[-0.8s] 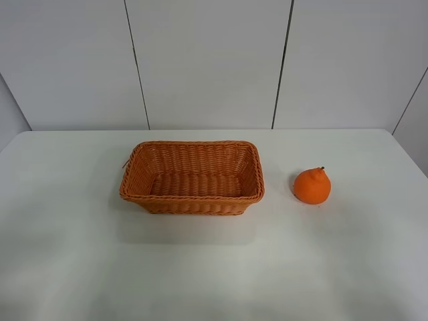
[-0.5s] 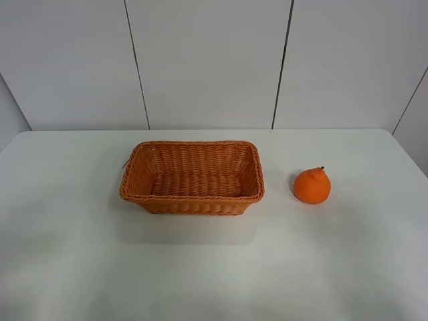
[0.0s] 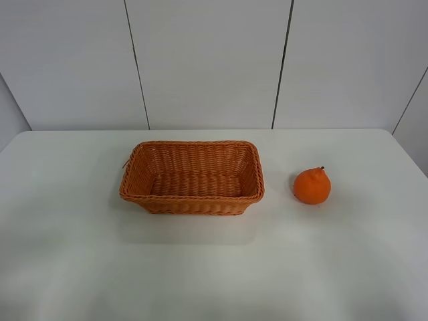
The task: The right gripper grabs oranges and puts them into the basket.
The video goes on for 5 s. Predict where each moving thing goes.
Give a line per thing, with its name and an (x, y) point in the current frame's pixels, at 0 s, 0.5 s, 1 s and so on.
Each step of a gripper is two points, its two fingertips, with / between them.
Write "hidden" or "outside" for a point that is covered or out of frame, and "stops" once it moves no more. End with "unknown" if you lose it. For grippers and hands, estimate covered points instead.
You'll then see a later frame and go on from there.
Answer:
orange with stem: (312, 186) (312, 186) (312, 186) (312, 186) (313, 186) (319, 168) (324, 136) (285, 122) (221, 147) (202, 174) (198, 179)
black gripper: outside outside (301, 169)/(342, 166) (297, 182)/(336, 179) (302, 188)/(330, 181) (311, 172)/(335, 162) (318, 138)/(342, 127) (279, 125)/(302, 112) (215, 148)/(233, 137) (192, 170)/(215, 158) (193, 154)/(228, 140)

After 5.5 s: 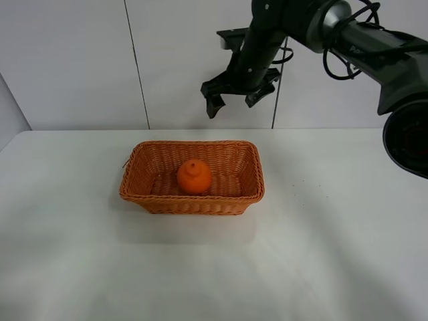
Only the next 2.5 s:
black gripper: (211, 118)/(249, 107) (296, 103)/(336, 100) (310, 96)/(350, 96) (340, 124)/(391, 122) outside outside

